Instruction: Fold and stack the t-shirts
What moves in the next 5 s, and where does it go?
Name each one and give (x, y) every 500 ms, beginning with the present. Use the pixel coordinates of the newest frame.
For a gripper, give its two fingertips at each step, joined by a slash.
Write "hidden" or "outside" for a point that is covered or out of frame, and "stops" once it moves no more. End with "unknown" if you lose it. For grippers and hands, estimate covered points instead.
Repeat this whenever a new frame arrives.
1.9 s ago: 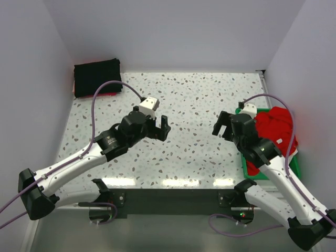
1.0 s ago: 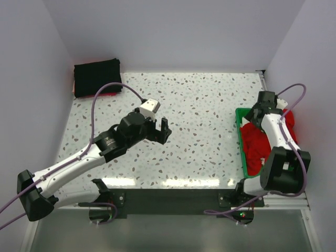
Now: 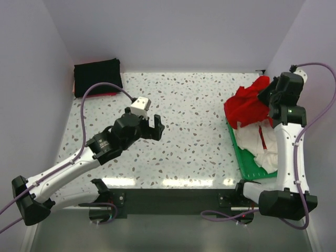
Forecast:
red t-shirt: (250, 103) (220, 89) (171, 123) (160, 135) (161, 135) (163, 134) (162, 131) stops
green plastic bin: (258, 143) (258, 143) (260, 142) (261, 142) (264, 142) stops
white t-shirt: (258, 140) (258, 140) (260, 139) (261, 139) (264, 139) stops
robot's left gripper: (145, 121)/(164, 126) (138, 117)/(157, 121) (122, 112)/(142, 111) (128, 142)/(142, 138) (133, 155)/(145, 151) (160, 163)/(160, 163) (170, 147)/(170, 147) (169, 142)/(169, 142) (203, 153)/(203, 154) (187, 141)/(194, 144) (165, 142)/(173, 143)
robot's right gripper: (262, 93)/(262, 93) (236, 72)/(236, 72) (175, 93)/(186, 93) (200, 132)/(214, 136) (218, 132)/(231, 139) (208, 130)/(221, 135) (202, 131)/(215, 135) (193, 133)/(206, 136) (208, 135)/(224, 142) (200, 144)/(213, 150) (186, 150)/(199, 154)

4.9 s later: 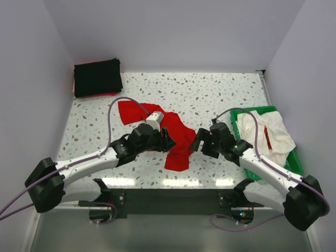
red t-shirt: (162, 130) (161, 130) (164, 127) (165, 126) (167, 127) (169, 129) (169, 130) (169, 130) (170, 129) (173, 120) (178, 111)
robot's left gripper: (168, 141)/(175, 143) (150, 139)/(160, 139) (146, 146)/(154, 145) (148, 149)/(156, 148) (137, 137)/(137, 137) (113, 126)/(115, 124) (136, 133)/(144, 131) (158, 159)/(168, 160) (169, 157)/(170, 157) (137, 121)/(137, 121) (111, 91)/(111, 91)
robot's right gripper: (189, 148)/(202, 152) (178, 149)/(188, 150) (193, 136)/(193, 136) (201, 131)/(201, 131) (215, 121)/(215, 121) (219, 123)/(219, 123) (219, 124)/(219, 124) (218, 124)/(218, 124) (218, 123)/(218, 123) (227, 111)/(227, 111) (240, 77)/(240, 77)

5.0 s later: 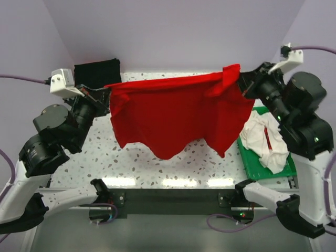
red t-shirt: (178, 111) (160, 81) (159, 50) (172, 96) (175, 103) (177, 105) (177, 106) (170, 109) (167, 111) (166, 112) (165, 113)
robot's left gripper: (111, 87)/(111, 87) (120, 32)/(120, 32) (95, 6)/(95, 6) (106, 108)/(115, 102) (131, 137)/(140, 132) (167, 132)/(178, 132) (166, 140)/(171, 140) (137, 146)/(137, 146) (115, 145)/(115, 145) (113, 145)/(113, 145) (112, 139)/(112, 139)
robot's right gripper: (236, 72)/(236, 72) (200, 39)/(200, 39) (208, 22)/(208, 22) (201, 129)/(213, 131) (207, 136)/(221, 140) (207, 123)/(222, 127) (207, 122)/(222, 126) (207, 122)/(221, 126) (206, 132)/(221, 135) (204, 144)/(217, 147) (195, 153)/(197, 153)

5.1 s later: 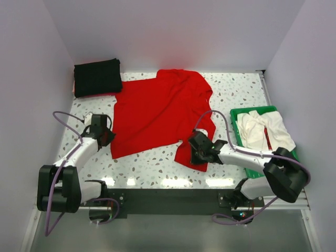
red t-shirt: (165, 113) (165, 114) (165, 114) (165, 114) (165, 114) (165, 114) (165, 106) (165, 115) (163, 113) (160, 75) (161, 83)
robot's left gripper: (111, 138)/(111, 138) (107, 141)/(113, 136) (114, 157)/(119, 151) (114, 154)/(114, 154) (105, 147)/(106, 147) (105, 145)/(105, 145) (97, 121)/(97, 121) (63, 96)/(63, 96) (67, 64)/(67, 64) (88, 28)/(88, 28) (75, 33)/(75, 33)
robot's right gripper: (191, 162)/(192, 162) (196, 156)/(205, 156) (208, 137)/(216, 139) (208, 135)/(216, 138) (208, 132)/(215, 135) (210, 131)/(211, 131) (218, 116)/(218, 116) (248, 95)/(248, 95) (248, 60)/(248, 60) (218, 26)/(218, 26) (226, 49)/(226, 49)

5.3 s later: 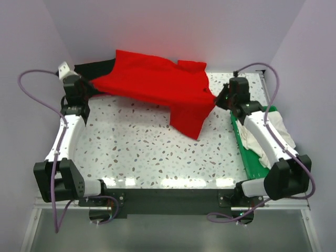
red t-shirt: (162, 87) (164, 106) (167, 111) (167, 111) (167, 111) (168, 112) (168, 113) (169, 114) (169, 116) (167, 117) (165, 115)
robot's left gripper: (91, 85)/(91, 85) (103, 131)/(103, 131) (105, 137)/(105, 137) (104, 140)/(108, 135) (99, 142)/(105, 135) (99, 143)/(105, 137) (101, 145)/(105, 141) (103, 141)/(103, 141) (101, 141)/(101, 141) (97, 142)/(97, 142) (99, 135)/(99, 135)
robot's right gripper: (216, 100)/(216, 100) (212, 131)/(212, 131) (212, 137)/(217, 139) (196, 152)/(205, 153) (192, 160)/(201, 160) (199, 164)/(199, 164) (207, 168)/(207, 168) (211, 170)/(211, 170) (212, 172)/(212, 172) (211, 173)/(211, 173) (205, 146)/(205, 146)

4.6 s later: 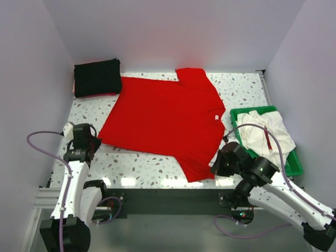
red t-shirt: (167, 118) (165, 114) (165, 109) stops
robot's left gripper: (97, 142)/(97, 142) (100, 130)/(100, 130) (103, 119)/(103, 119) (110, 110)/(110, 110) (109, 106)/(109, 106) (110, 107)/(110, 107) (108, 107)/(113, 102) (105, 119)/(111, 113) (107, 124)/(112, 117) stops
robot's right gripper: (211, 170)/(211, 170) (204, 139)/(204, 139) (208, 117)/(208, 117) (210, 113)/(210, 113) (215, 110)/(215, 110) (215, 110)/(215, 110) (212, 109)/(215, 110) (208, 120)/(216, 123) (200, 127)/(207, 129) (201, 129)/(204, 130) (201, 124)/(201, 124)

